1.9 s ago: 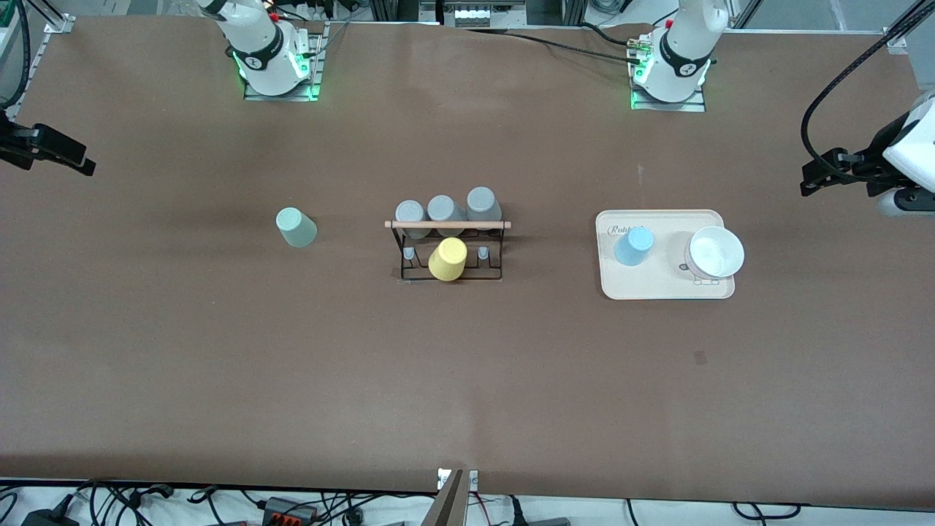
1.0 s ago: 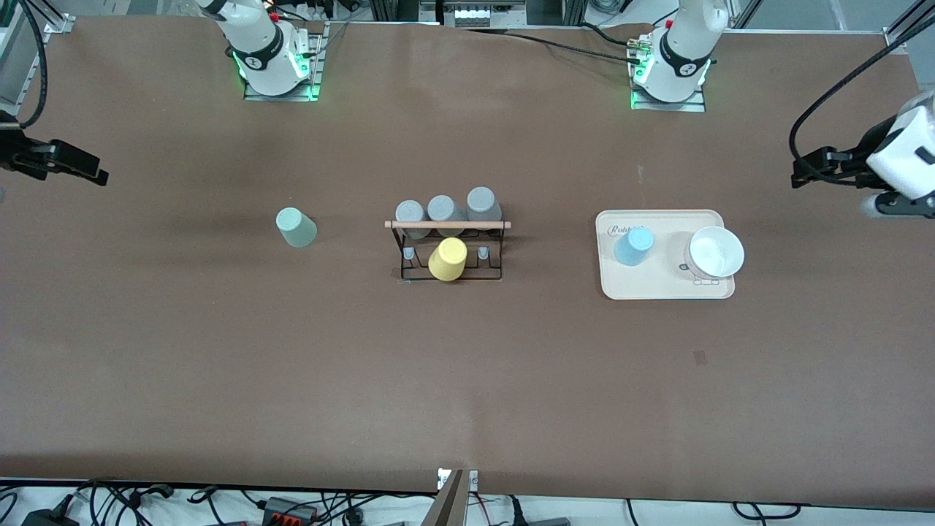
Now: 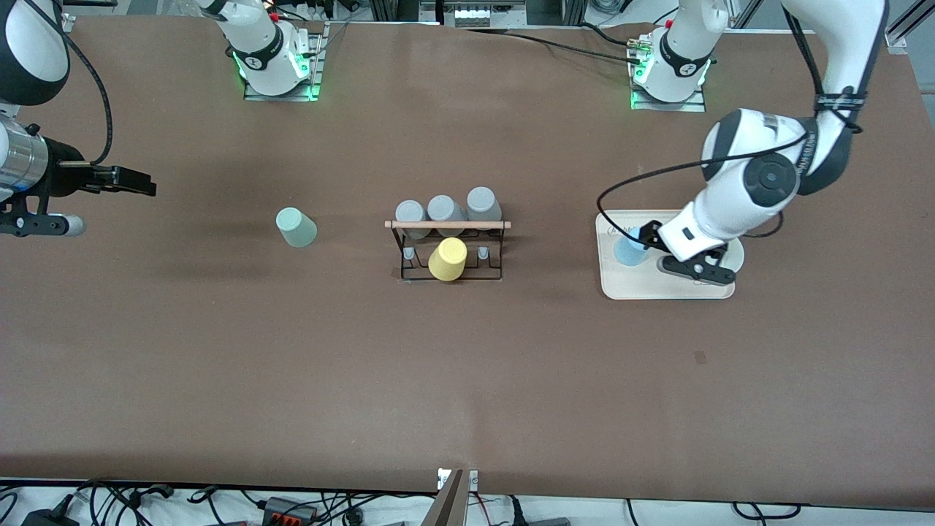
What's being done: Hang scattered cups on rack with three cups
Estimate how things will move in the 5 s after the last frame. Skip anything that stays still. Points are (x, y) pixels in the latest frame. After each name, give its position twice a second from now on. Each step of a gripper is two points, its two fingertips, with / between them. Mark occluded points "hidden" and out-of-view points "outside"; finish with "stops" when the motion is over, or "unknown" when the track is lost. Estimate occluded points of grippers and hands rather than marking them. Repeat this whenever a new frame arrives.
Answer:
light blue cup: (633, 245) (633, 246) (633, 247) (634, 254) (633, 261) (627, 267) hidden hidden hidden hidden hidden
robot's left gripper: (647, 246)/(689, 255) (630, 239)/(670, 249) (624, 238)/(662, 248) (624, 242)/(652, 249) (629, 257)/(656, 264) (590, 256)/(623, 265) (483, 250)/(515, 251) (473, 248)/(505, 250) (475, 255)/(505, 256) (473, 258)/(502, 259) (471, 261)/(500, 263)
robot's right gripper: (102, 188)/(153, 190) (113, 176)/(162, 179) (118, 173)/(167, 175) (124, 171)/(172, 173) (134, 170)/(181, 171) (141, 168)/(187, 168) (141, 168)/(188, 168) (143, 167)/(190, 168) (174, 184)/(219, 183) (208, 202)/(251, 203) (243, 222)/(283, 224)

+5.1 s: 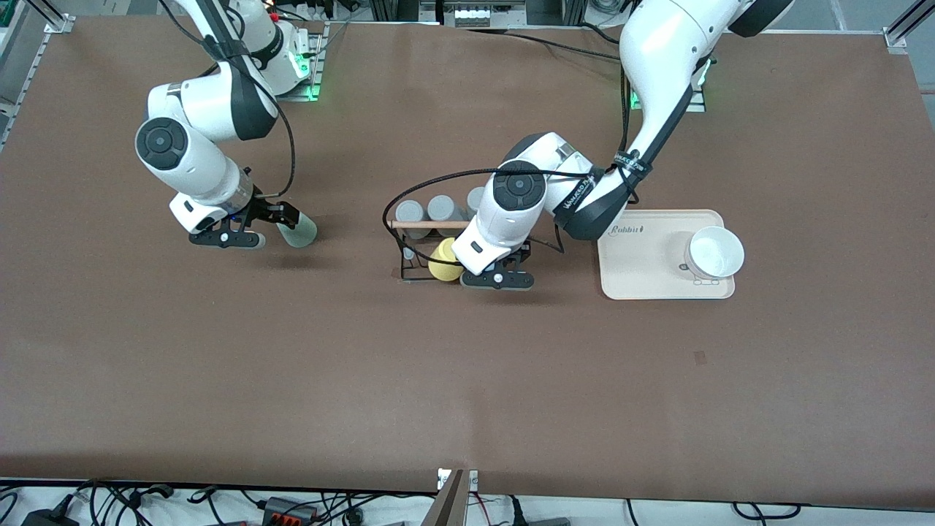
mint green cup: (297, 226) (297, 226) (297, 226) (297, 226) (297, 228) (301, 232) (312, 237) (322, 242) (354, 249) (379, 250) (403, 251)
robot's left gripper: (470, 261)/(501, 262) (461, 257)/(503, 260) (474, 260)/(519, 262) (572, 275)/(623, 278) (700, 264)/(756, 263) (775, 195)/(838, 195) (786, 191)/(847, 191) (792, 188)/(853, 189) (794, 187)/(855, 187) (804, 186)/(864, 185) (806, 184)/(867, 183)
robot's right gripper: (250, 223)/(290, 225) (259, 221)/(298, 223) (264, 221)/(302, 222) (273, 221)/(310, 222) (275, 220)/(310, 221) (280, 223)/(305, 223) (258, 219)/(287, 221) (274, 223)/(306, 227) (341, 234)/(372, 240) (366, 232)/(397, 238) (386, 236)/(416, 241)

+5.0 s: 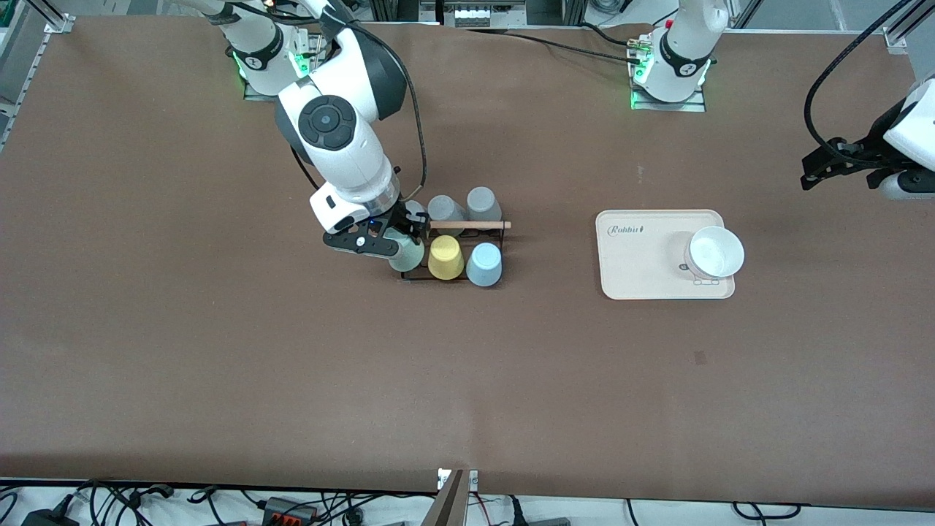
robot's right gripper: (386, 236)/(416, 241) (389, 239)/(419, 244) (393, 243)/(422, 247) (393, 244)/(424, 249) (386, 243)/(427, 250) (345, 227)/(391, 238) (156, 221)/(207, 230) (4, 168)/(63, 184) (31, 180)/(86, 193) (33, 188)/(91, 200) (42, 193)/(99, 204)

